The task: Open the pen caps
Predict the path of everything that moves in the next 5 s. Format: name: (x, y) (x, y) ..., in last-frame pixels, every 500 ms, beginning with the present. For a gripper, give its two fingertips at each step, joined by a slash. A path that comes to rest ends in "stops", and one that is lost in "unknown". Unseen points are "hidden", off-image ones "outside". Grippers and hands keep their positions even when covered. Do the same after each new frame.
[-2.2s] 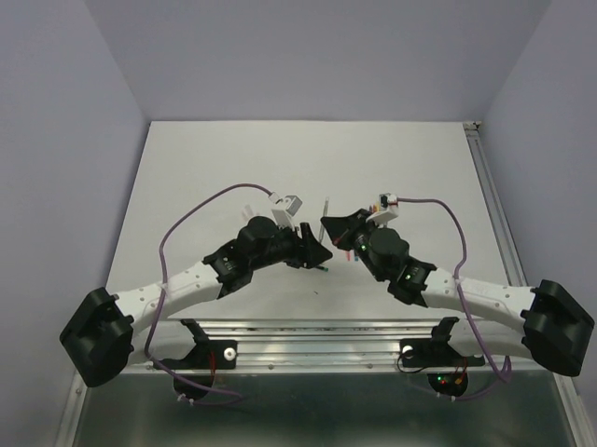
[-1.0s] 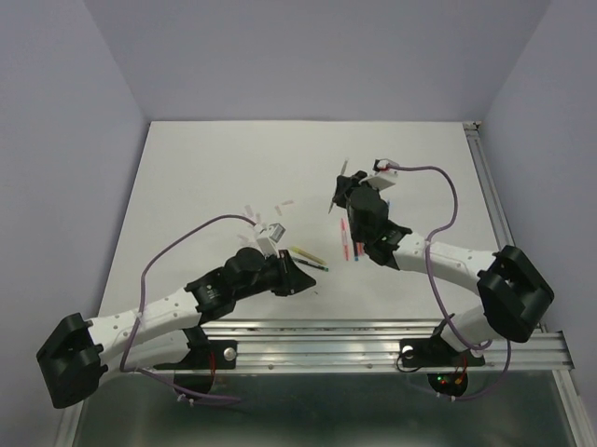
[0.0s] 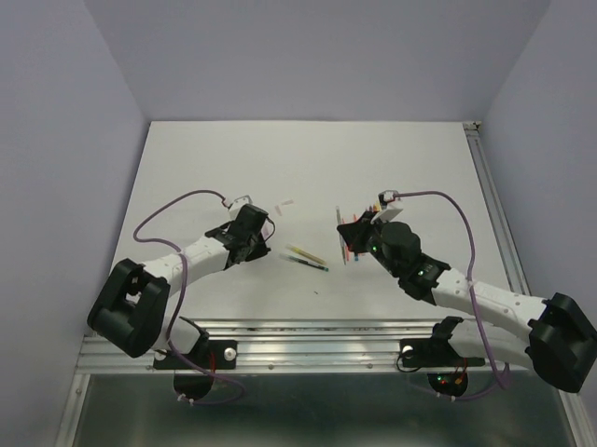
grey pen: (341, 235) (342, 239) (329, 254) (316, 259) (310, 259) (307, 258) (305, 255) (304, 254) (306, 257) (327, 294) (334, 265)
robot's left gripper: (261, 250)/(263, 250) (257, 253)/(268, 250) (271, 233)/(294, 229) (290, 231)/(308, 228) (297, 230)/(310, 227) (299, 229)/(304, 227) (300, 229)/(303, 229) (300, 229)/(301, 229) (297, 227)/(298, 227) (261, 192)/(262, 191) (247, 221)/(249, 220)
robot's right gripper: (340, 225)/(340, 225) (341, 228)/(341, 228) (323, 246)/(323, 246) (307, 253)/(307, 253) (301, 251)/(301, 251) (300, 247)/(300, 247) (298, 242)/(298, 242) (293, 243)/(297, 240) (295, 246)/(295, 246) (317, 289)/(317, 289) (329, 253)/(330, 253)

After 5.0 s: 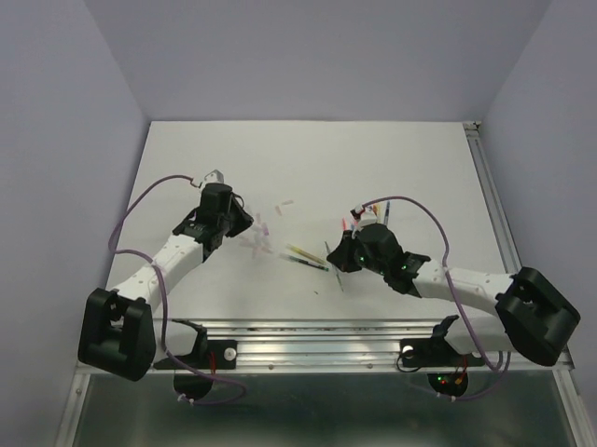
grey pen: (334, 266) (340, 249) stops
yellow pen: (306, 253) (306, 253) (306, 253) (306, 253) (306, 253) (306, 253) (306, 253) (306, 253) hidden (312, 248) (314, 240)
translucent yellow pen cap: (292, 248) (292, 248) (292, 248) (292, 248) (292, 248) (292, 248) (292, 248) (292, 248) hidden (301, 239) (304, 229)
robot's left gripper: (248, 220)/(250, 219) (240, 231)/(242, 230) (241, 230)/(243, 229) (239, 231)/(247, 228) (234, 226)/(257, 217) (228, 216)/(254, 202) (229, 232)/(254, 217) (232, 232)/(257, 218) (233, 233)/(259, 219) (234, 234)/(259, 220) (249, 230)/(274, 219)
robot's right gripper: (328, 255)/(329, 255) (338, 237)/(339, 237) (337, 234)/(339, 234) (334, 232)/(341, 232) (323, 215)/(348, 212) (306, 245)/(328, 229) (303, 253)/(325, 236) (303, 254)/(325, 237) (307, 251)/(319, 242) (311, 247)/(313, 246) (314, 239)/(315, 238)

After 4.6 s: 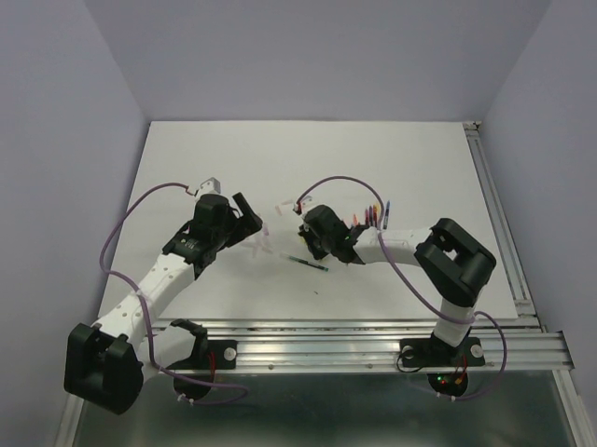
yellow pen: (312, 248) (315, 237) (312, 245) (308, 246) (307, 248) (311, 267) (320, 285) (329, 264) (335, 251) stops
translucent yellow pen cap: (301, 239) (305, 225) (303, 234) (302, 234) hidden hidden hidden hidden hidden hidden hidden
robot's left gripper: (234, 234)/(260, 221) (261, 230)/(284, 220) (291, 230)/(310, 224) (298, 228)/(306, 225) (304, 228)/(306, 227) (304, 223)/(306, 223) (264, 173)/(267, 172) (245, 226)/(249, 225) (233, 228)/(236, 226) (233, 227)/(236, 225) (238, 228)/(241, 227)
robot's right gripper: (311, 246)/(313, 245) (314, 238)/(316, 237) (307, 245)/(308, 244) (302, 245)/(304, 244) (296, 250)/(300, 246) (298, 248)/(299, 248) (309, 286)/(311, 285) (327, 251)/(329, 250) (330, 245)/(332, 245) (325, 247)/(336, 243) (313, 239)/(339, 229)

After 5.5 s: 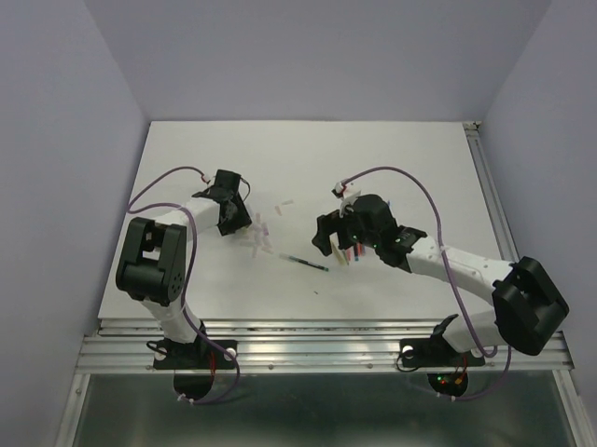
dark green pen: (306, 262) (306, 262) (306, 262) (312, 262) (313, 250) (312, 251) (306, 248) (303, 245) (308, 264) (316, 287) (315, 267)
robot's left gripper: (234, 231)/(246, 225) (228, 217)/(252, 205) (240, 216)/(267, 203) (242, 220)/(269, 209) (276, 223)/(299, 219) (288, 222)/(307, 221) (294, 221)/(304, 221) (296, 219)/(297, 219) (292, 217)/(294, 217) (243, 172)/(245, 170) (236, 223)/(238, 222)
robot's right gripper: (311, 242)/(335, 228) (308, 265)/(326, 244) (300, 268)/(309, 254) (308, 265)/(309, 264) (309, 248)/(310, 247) (307, 250)/(308, 249) (300, 245)/(301, 244) (294, 244)/(297, 241) (289, 243)/(290, 242) (309, 293)/(310, 292) (303, 254)/(305, 253)

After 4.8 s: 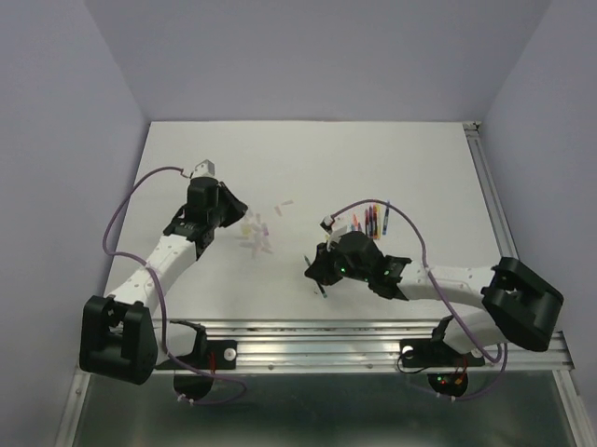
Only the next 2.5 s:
dark green pen: (315, 277) (314, 253) (324, 250) stops
robot's left gripper: (242, 206)/(245, 205) (233, 234)/(235, 233) (234, 233)/(237, 231) (235, 233)/(238, 232) (234, 233)/(242, 230) (218, 215)/(243, 199)
robot's right gripper: (305, 270)/(307, 269) (309, 246)/(311, 246) (320, 244)/(323, 242) (314, 242)/(330, 237) (314, 225)/(343, 217) (331, 221)/(361, 216)

